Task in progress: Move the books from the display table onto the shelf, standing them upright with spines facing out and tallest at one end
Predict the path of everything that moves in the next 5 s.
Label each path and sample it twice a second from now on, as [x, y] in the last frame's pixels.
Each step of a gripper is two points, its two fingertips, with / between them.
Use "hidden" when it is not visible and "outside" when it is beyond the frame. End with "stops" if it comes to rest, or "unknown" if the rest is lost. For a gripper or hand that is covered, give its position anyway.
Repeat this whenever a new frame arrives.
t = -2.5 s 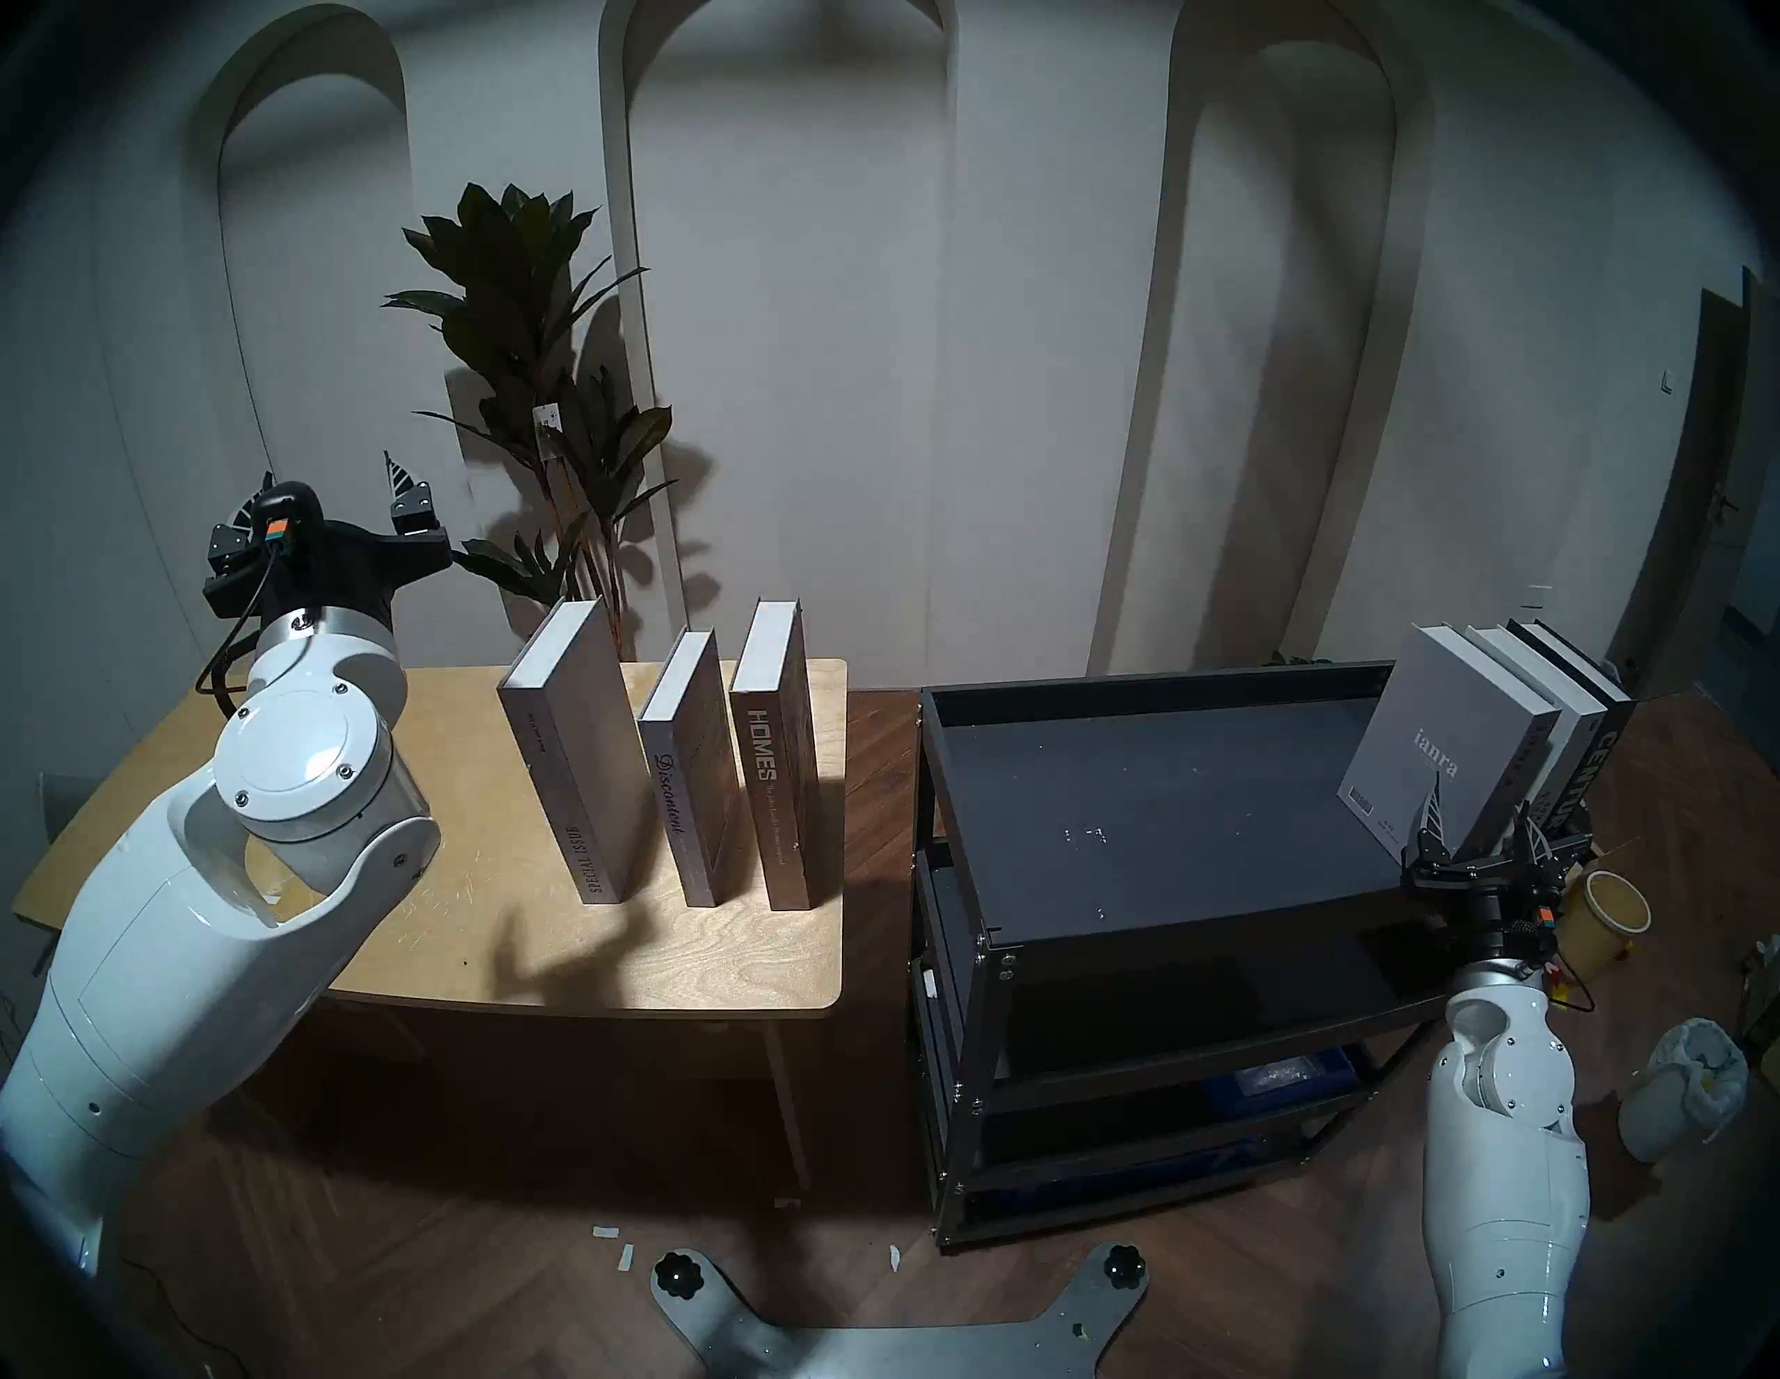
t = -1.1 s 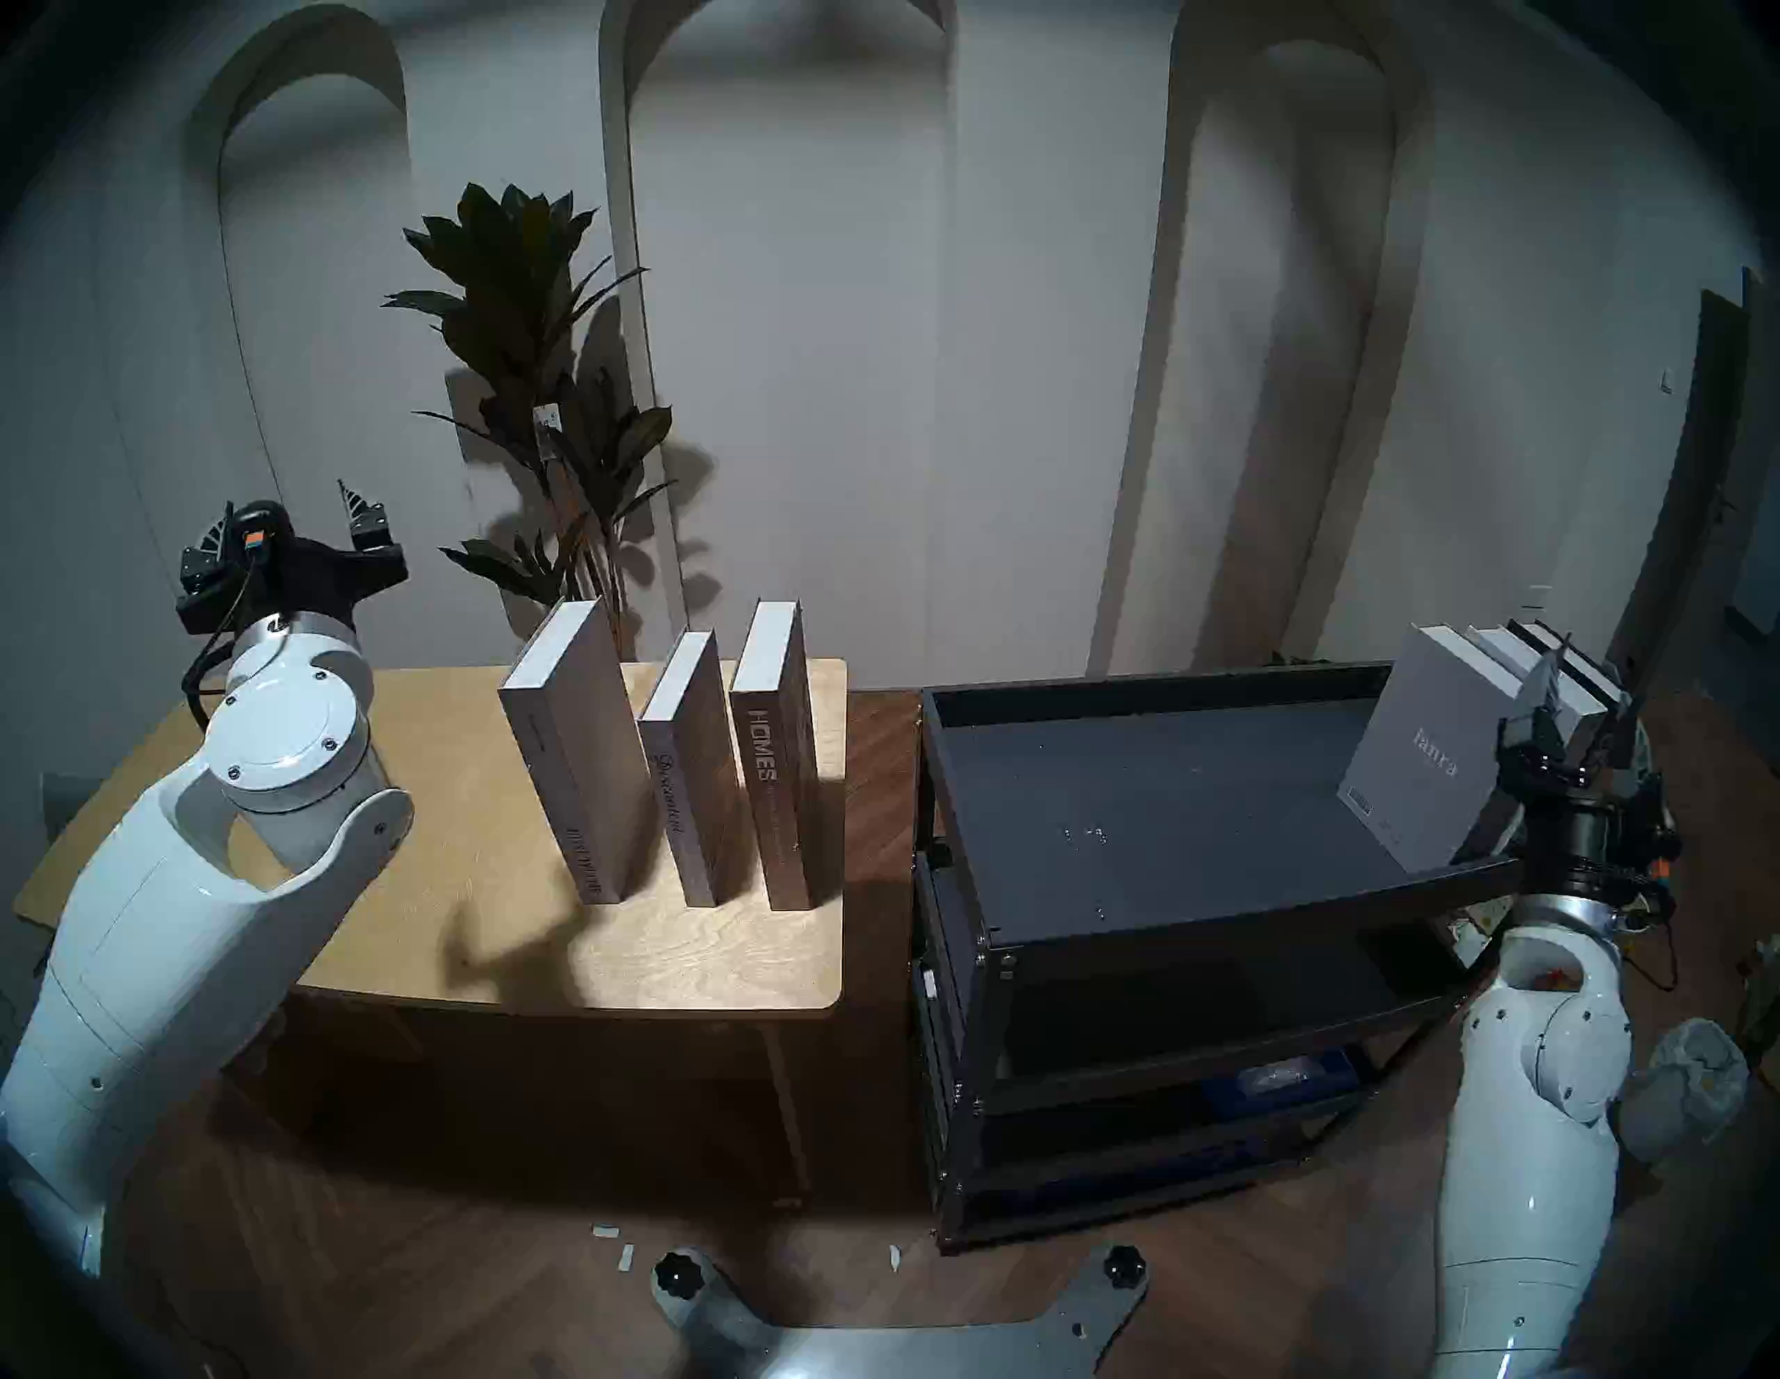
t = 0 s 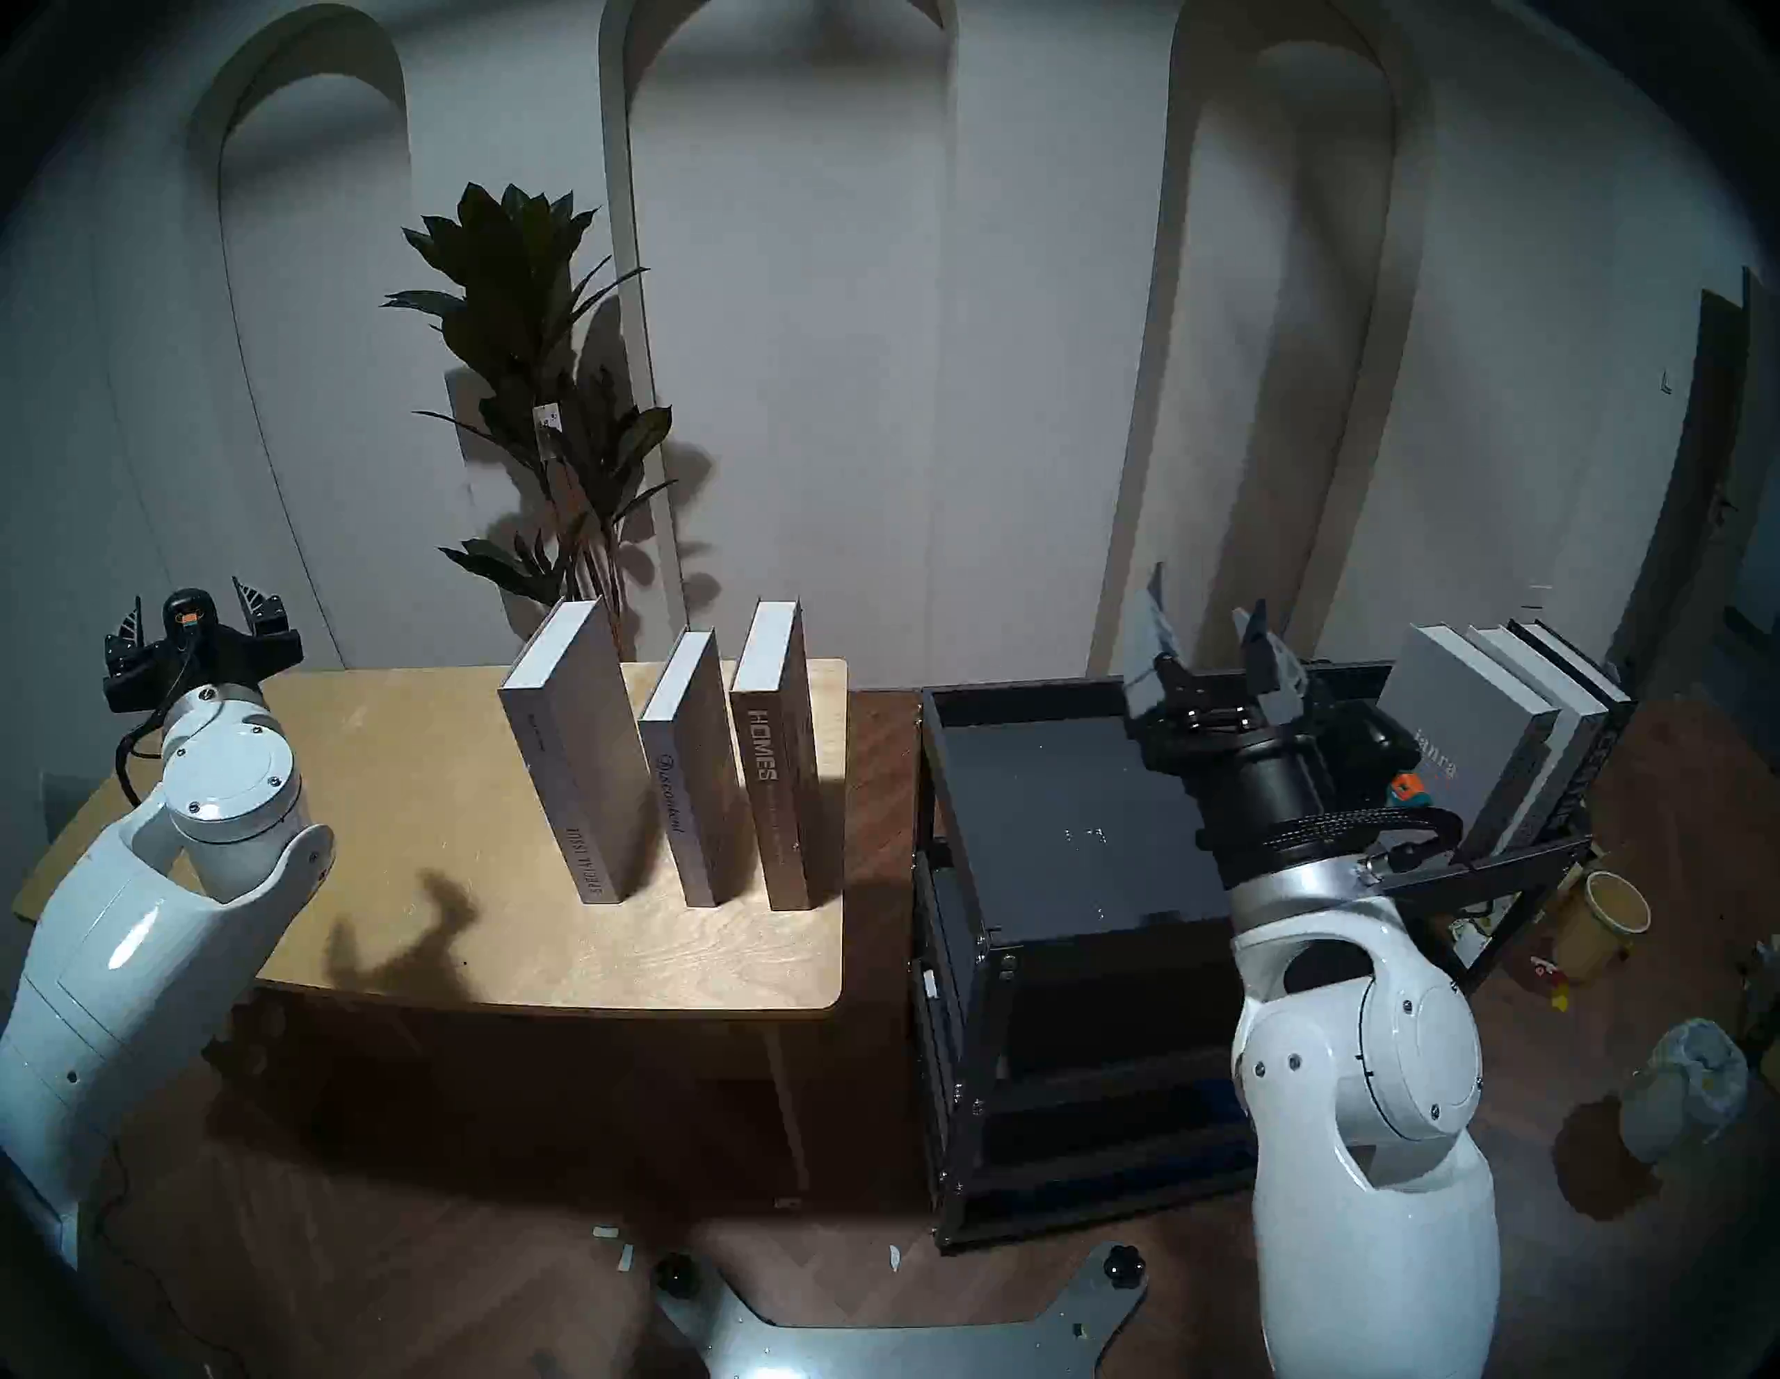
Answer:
robot's left gripper: [132, 611]/[217, 588] [129, 609]/[213, 589] [129, 606]/[212, 588] [112, 647]/[183, 628] [113, 649]/[185, 631] [114, 651]/[186, 635] stops
robot's right gripper: [1239, 602]/[1154, 584] [1119, 684]/[1021, 679] [1098, 759]/[995, 758] [1044, 765]/[937, 774] [989, 762]/[880, 778] [939, 793]/[835, 810] [872, 810]/[771, 831] [823, 808]/[722, 831] [787, 818]/[686, 842] [757, 834]/[658, 856] [740, 827]/[643, 840]

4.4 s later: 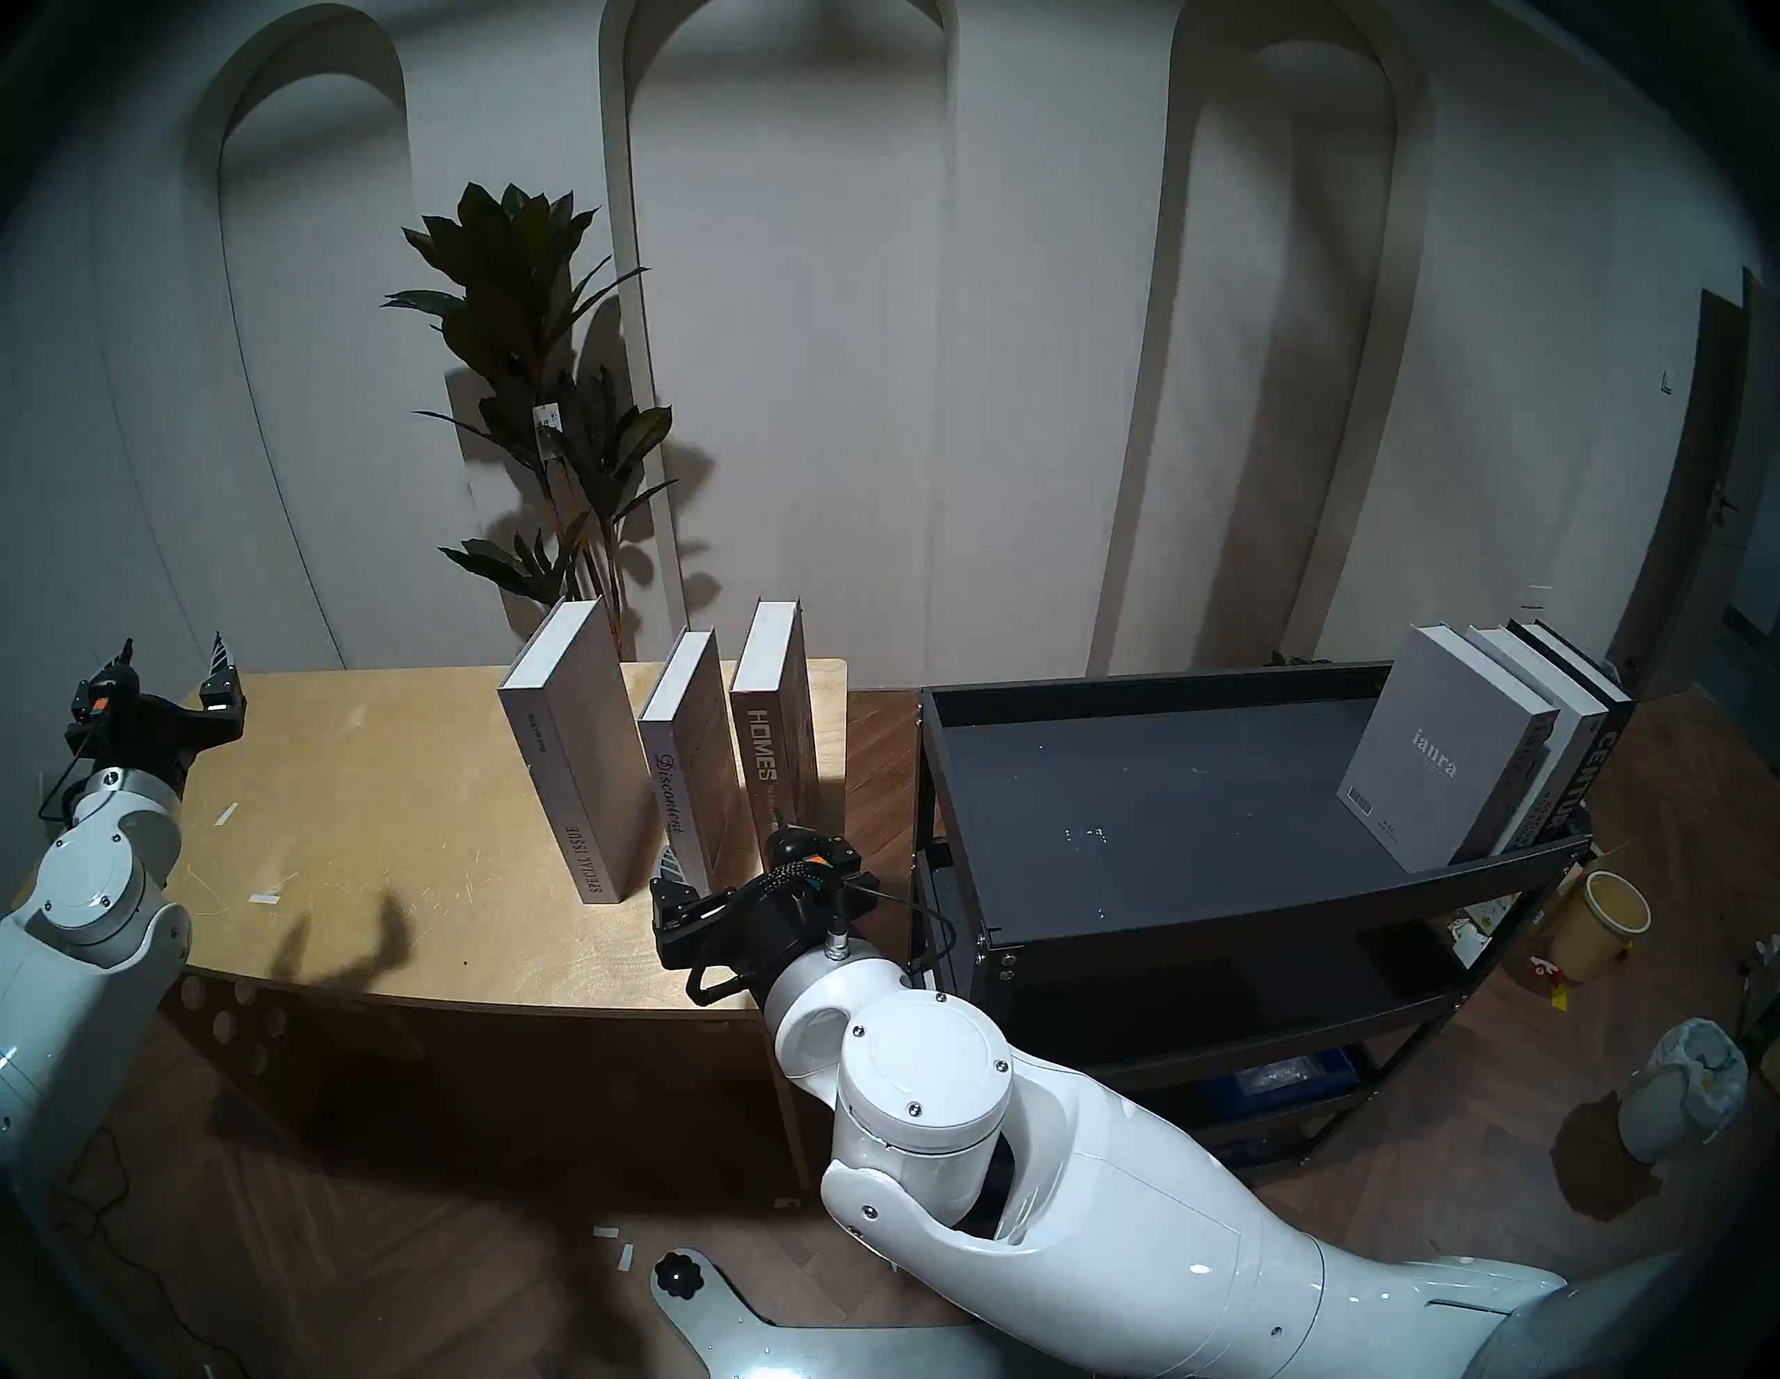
robot's right gripper: [763, 834]/[664, 857] [740, 828]/[642, 842] [742, 822]/[646, 824] [708, 824]/[609, 821] [708, 823]/[607, 812] [740, 831]/[641, 808] [678, 789]/[573, 768] [686, 757]/[585, 734] [691, 745]/[593, 724] [710, 738]/[617, 717] [721, 736]/[630, 716]

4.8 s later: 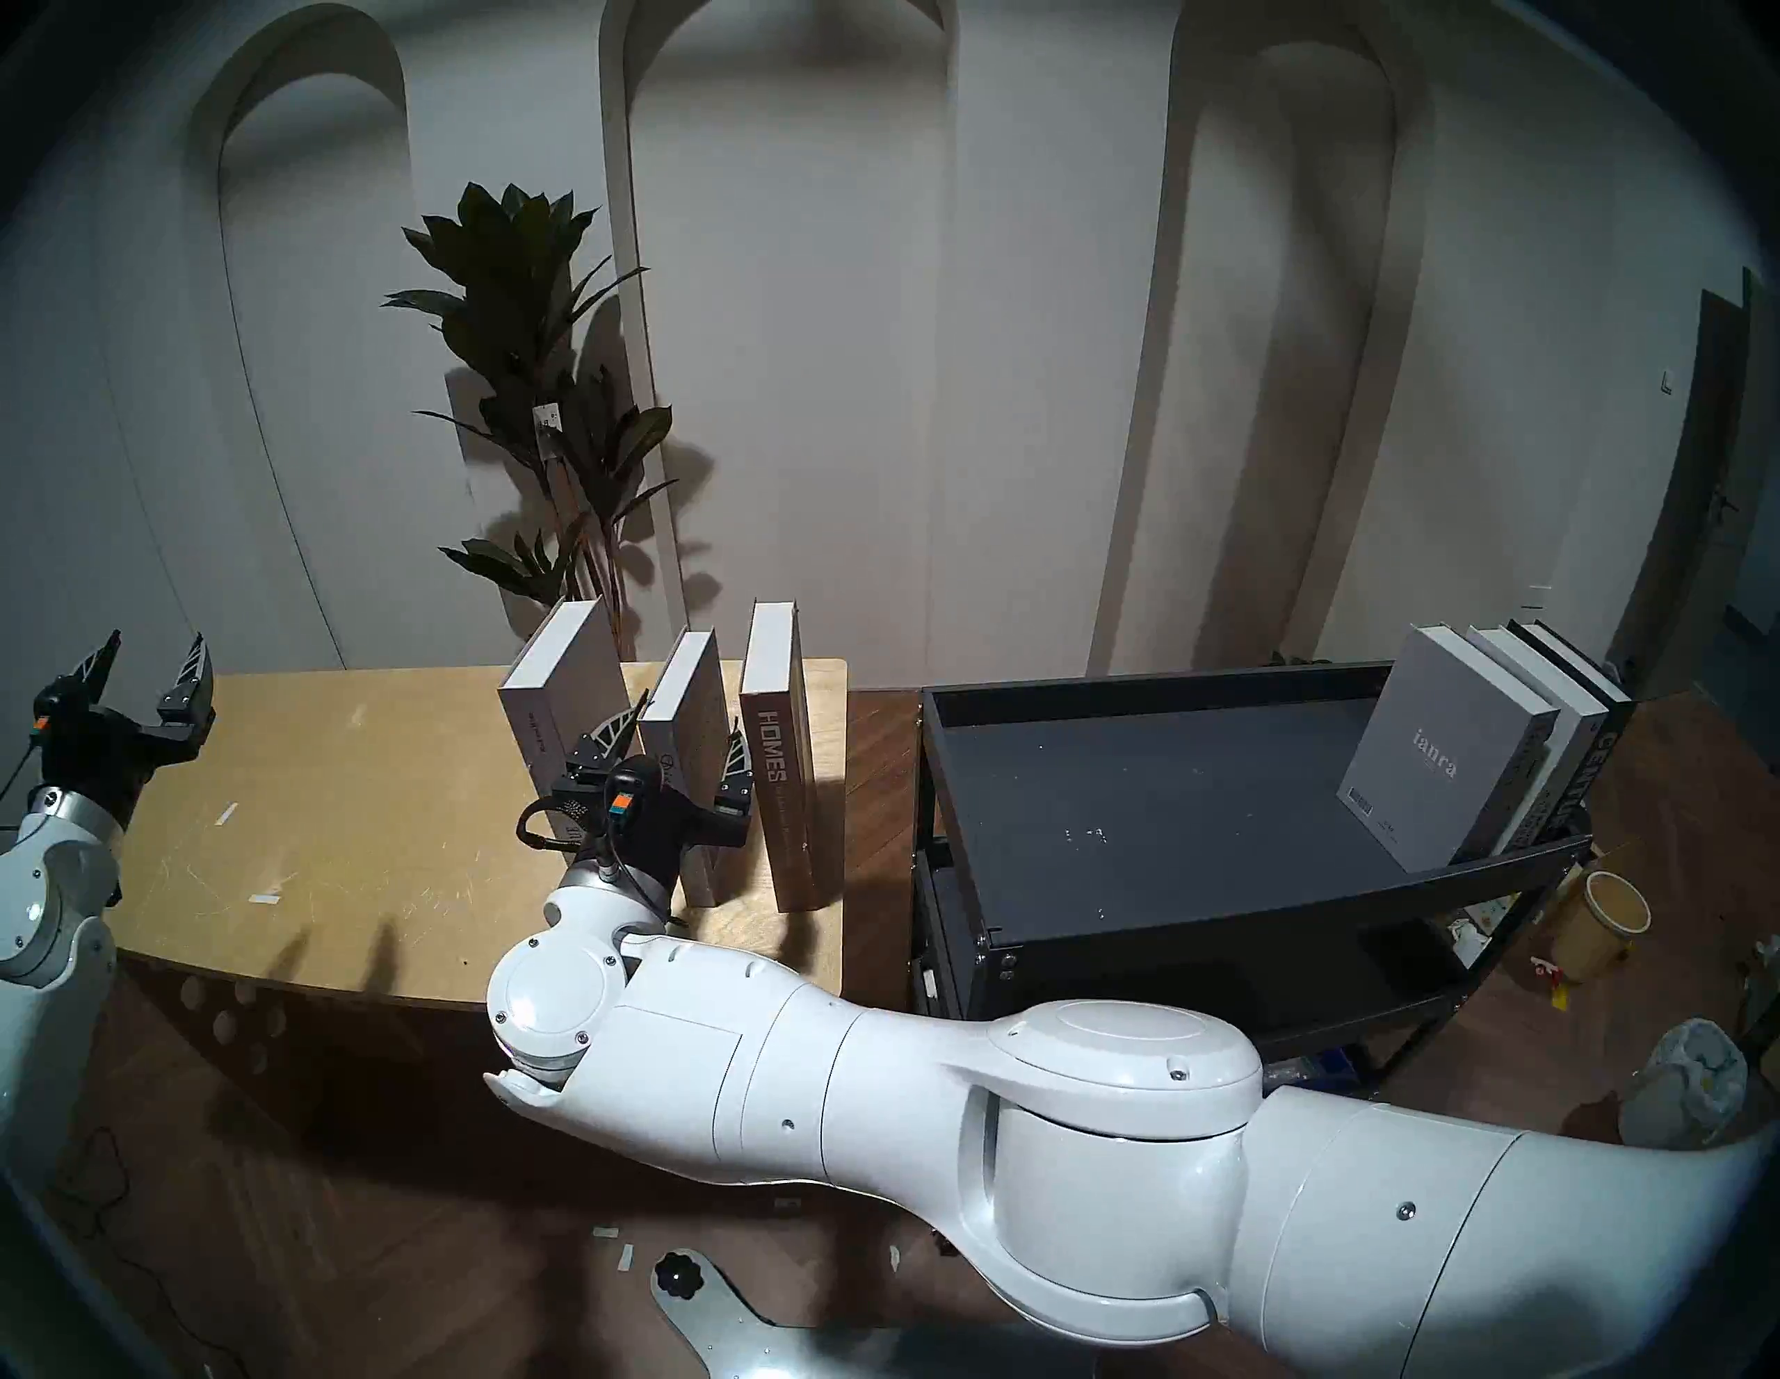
lavender book: [693, 767] [693, 767] [693, 767] [690, 767] [686, 767] [682, 767] [661, 740] [661, 682] [648, 580] [631, 467] [750, 395]
robot's right gripper: [719, 736]/[628, 716] [722, 736]/[632, 716] [718, 706]/[627, 689] [698, 698]/[606, 690] [707, 709]/[619, 706] [667, 710]/[639, 710] [647, 677]/[618, 677] [649, 605]/[620, 601] [650, 524]/[618, 515] [630, 383]/[594, 370] [677, 199]/[637, 183]

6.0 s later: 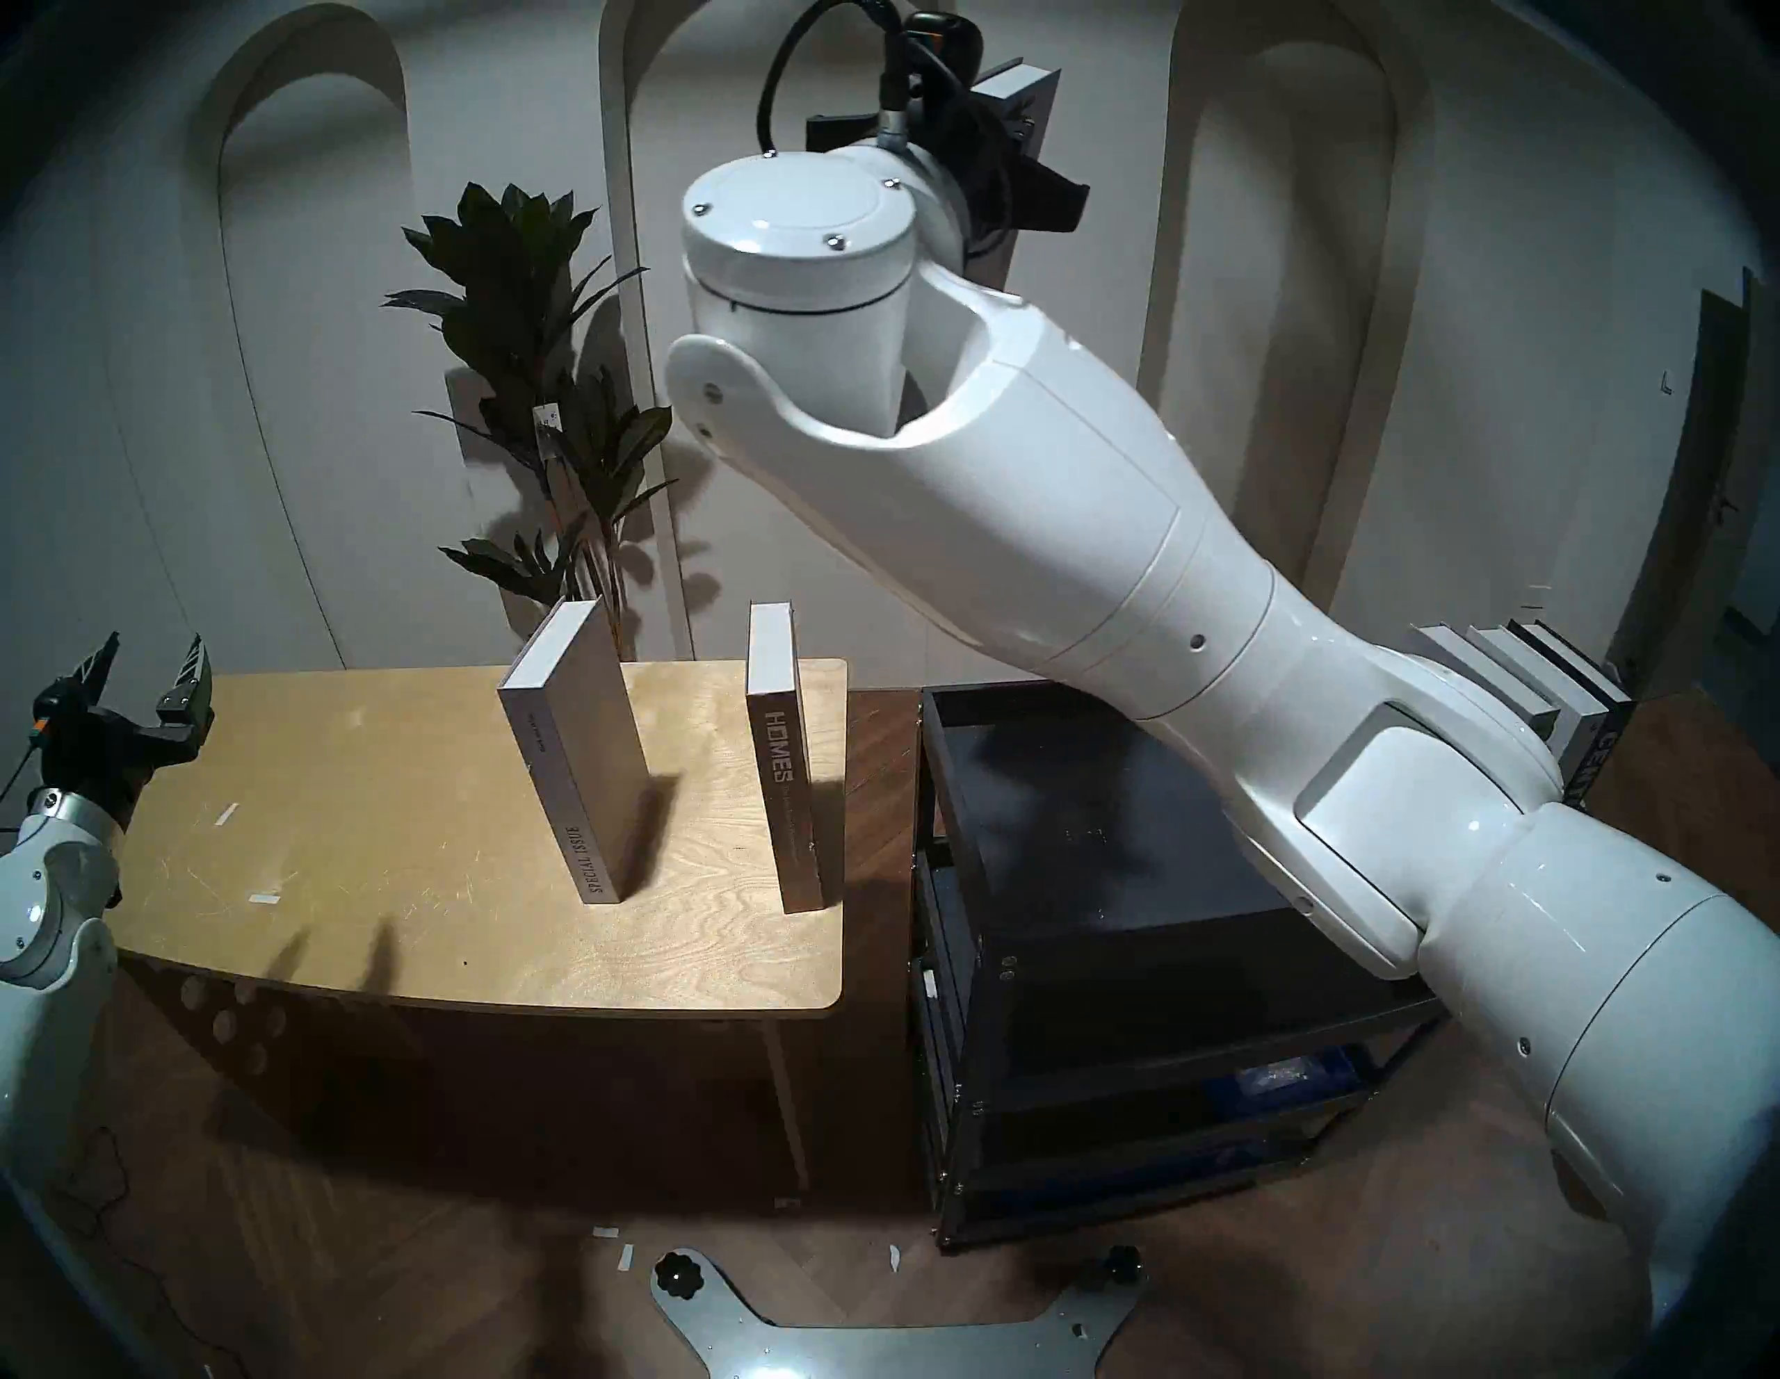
lavender book: [987, 250] [1040, 298] [1093, 345] [1146, 392] [1227, 475] [1288, 538] [1299, 581] [1286, 587] [1334, 597] [1371, 650] [1365, 683]
robot's right gripper: [1004, 117]/[965, 105] [1050, 161]/[1013, 157] [1069, 205]/[1033, 206] [1161, 239]/[1126, 242] [1238, 318]/[1203, 323] [1329, 395]/[1294, 398] [1336, 472]/[1304, 468] [1332, 463]/[1303, 458] [1379, 485]/[1351, 482] [1412, 536]/[1386, 534] [1421, 548]/[1396, 551]

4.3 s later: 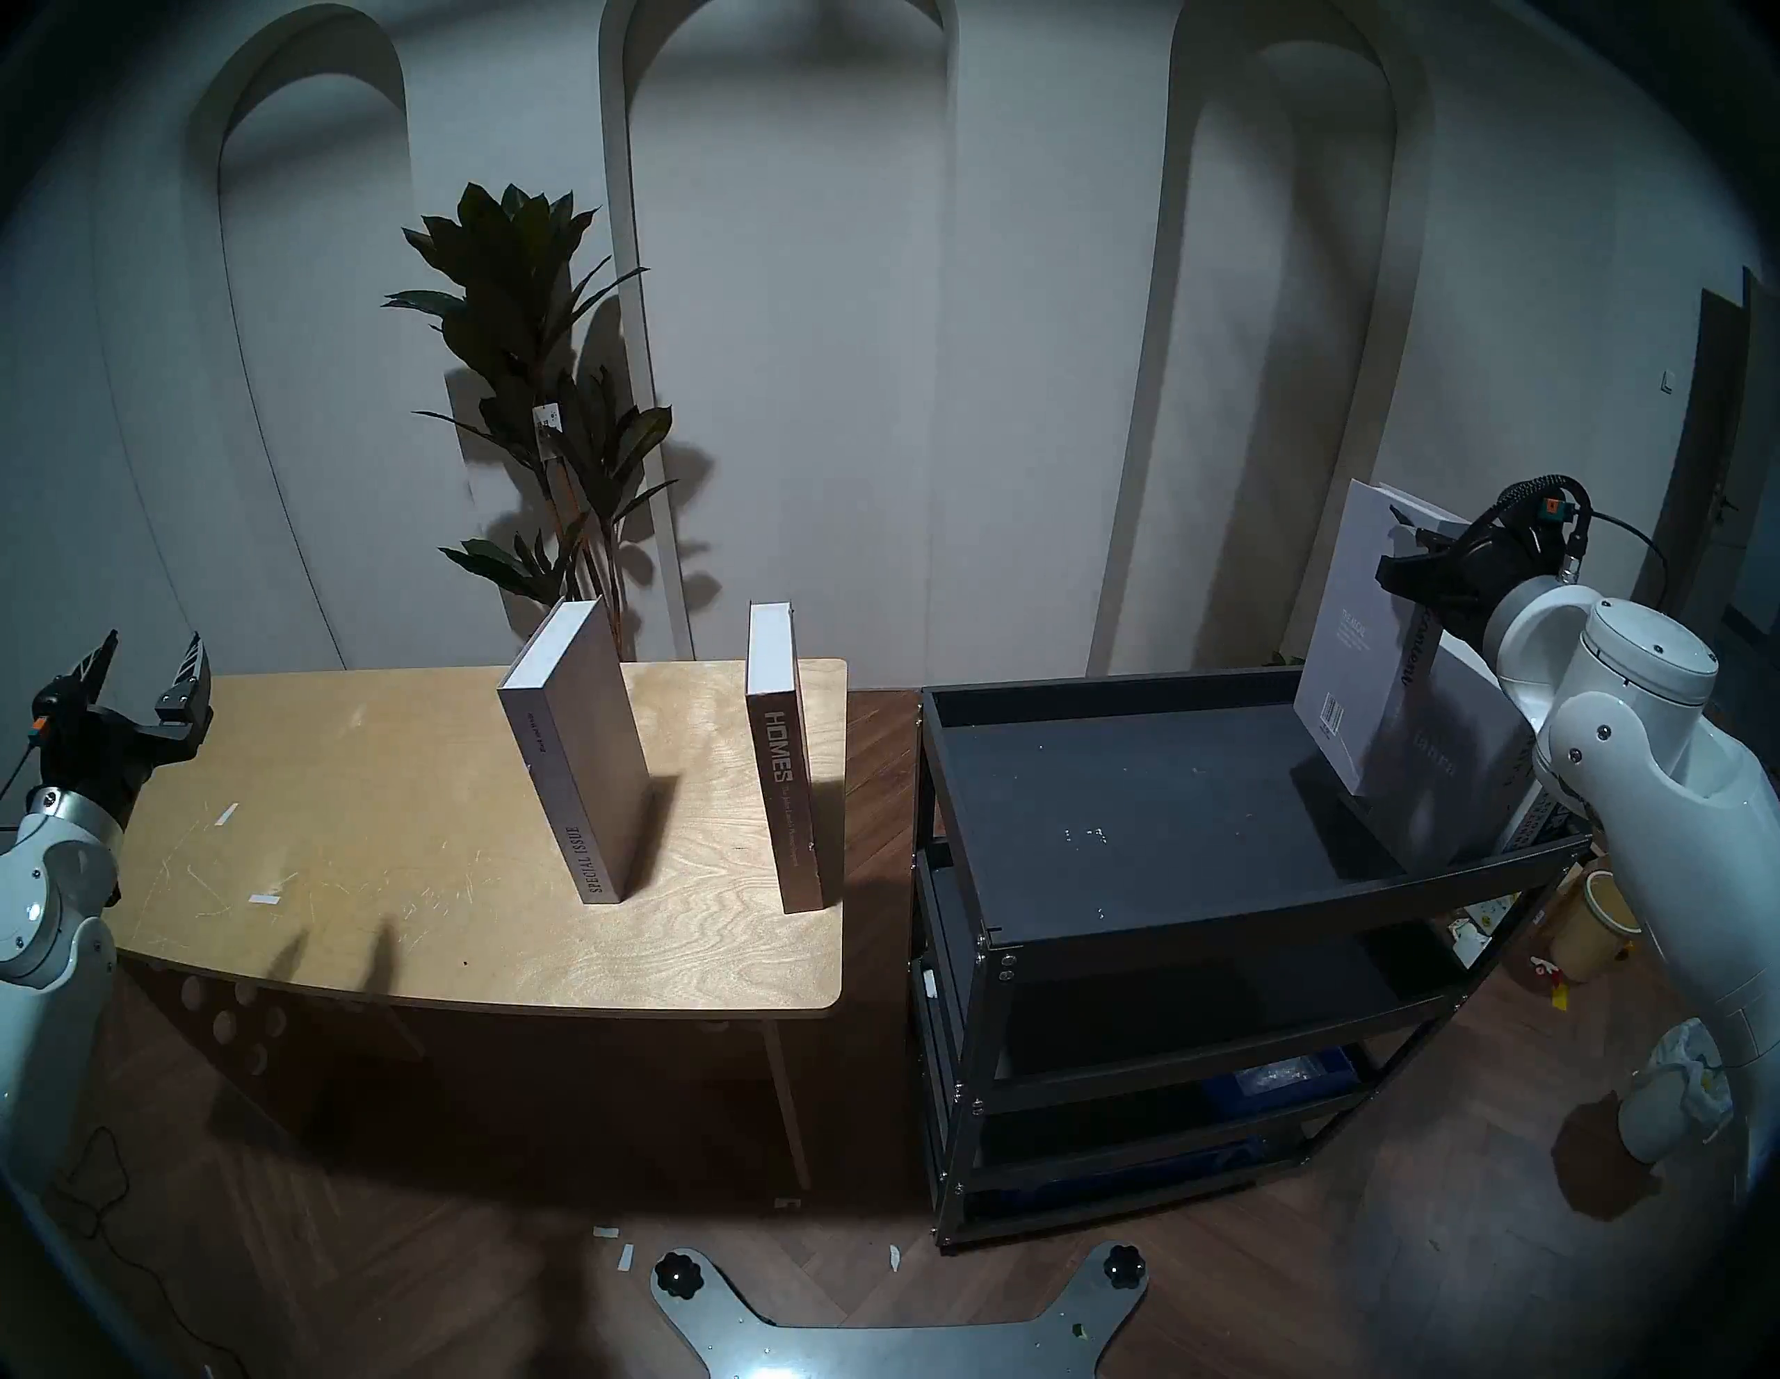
lavender book: [1374, 637] [1368, 670] [1361, 703] [1361, 720] [1371, 712] [1384, 728] [1392, 752] [1400, 756] stops
robot's right gripper: [1414, 527]/[1387, 524] [1406, 548]/[1380, 549] [1420, 592]/[1396, 594] [1390, 636]/[1367, 638] [1413, 619]/[1389, 622] [1428, 640]/[1404, 643] [1438, 676]/[1415, 679] [1454, 685]/[1428, 687] [1502, 673]/[1444, 674] [1526, 647]/[1452, 645] [1525, 605]/[1453, 588]

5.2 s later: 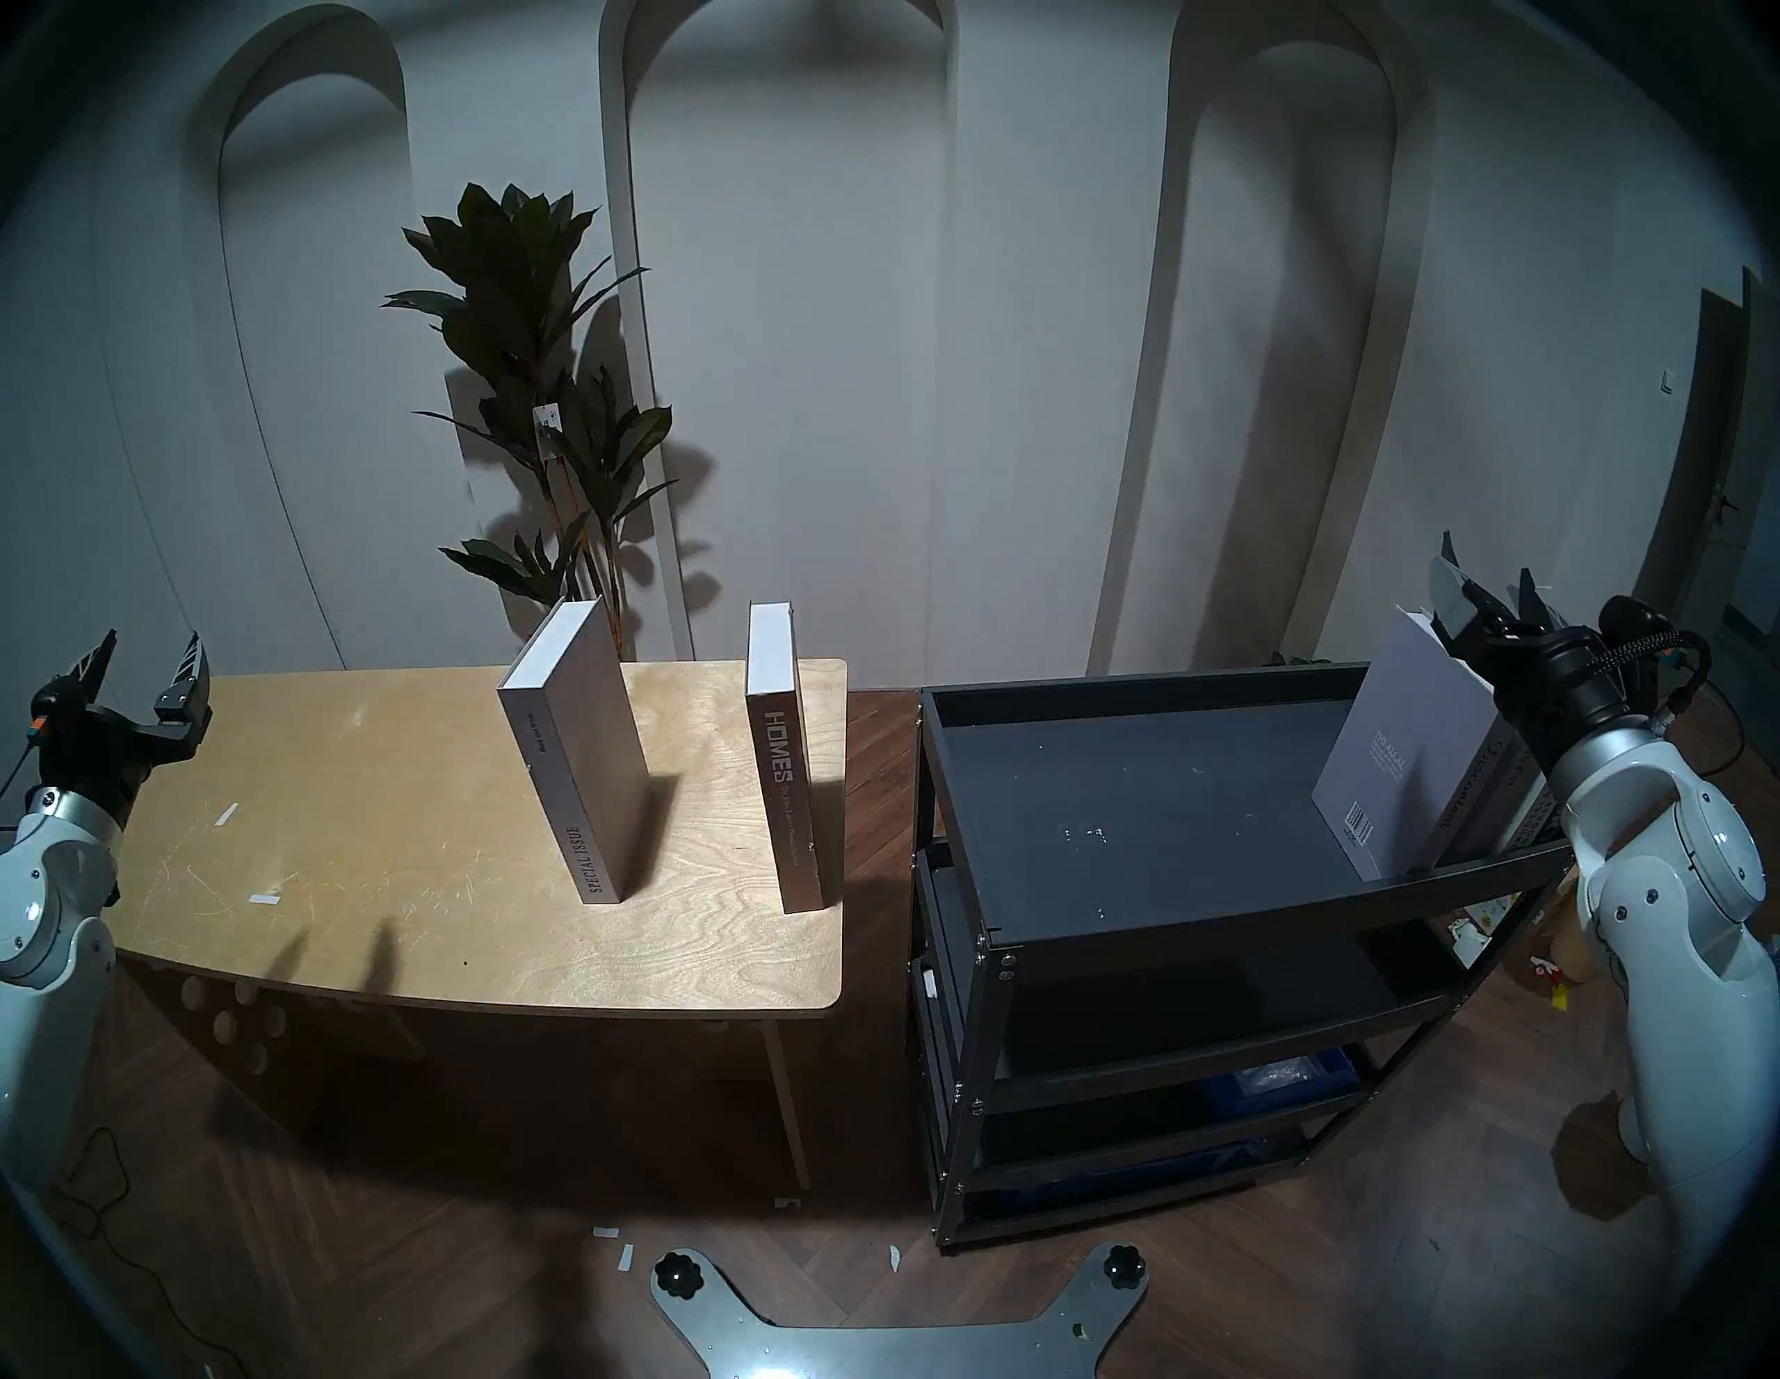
robot's right gripper: [1490, 577]/[1420, 552] [1348, 549]/[1279, 516] [1208, 602]/[1135, 571] [1103, 634]/[1028, 603] [974, 688]/[895, 662] [890, 685]/[803, 667] [885, 599]/[787, 584] [900, 566]/[794, 542] [914, 578]/[810, 570] [893, 576]/[791, 579] [871, 581]/[771, 581]

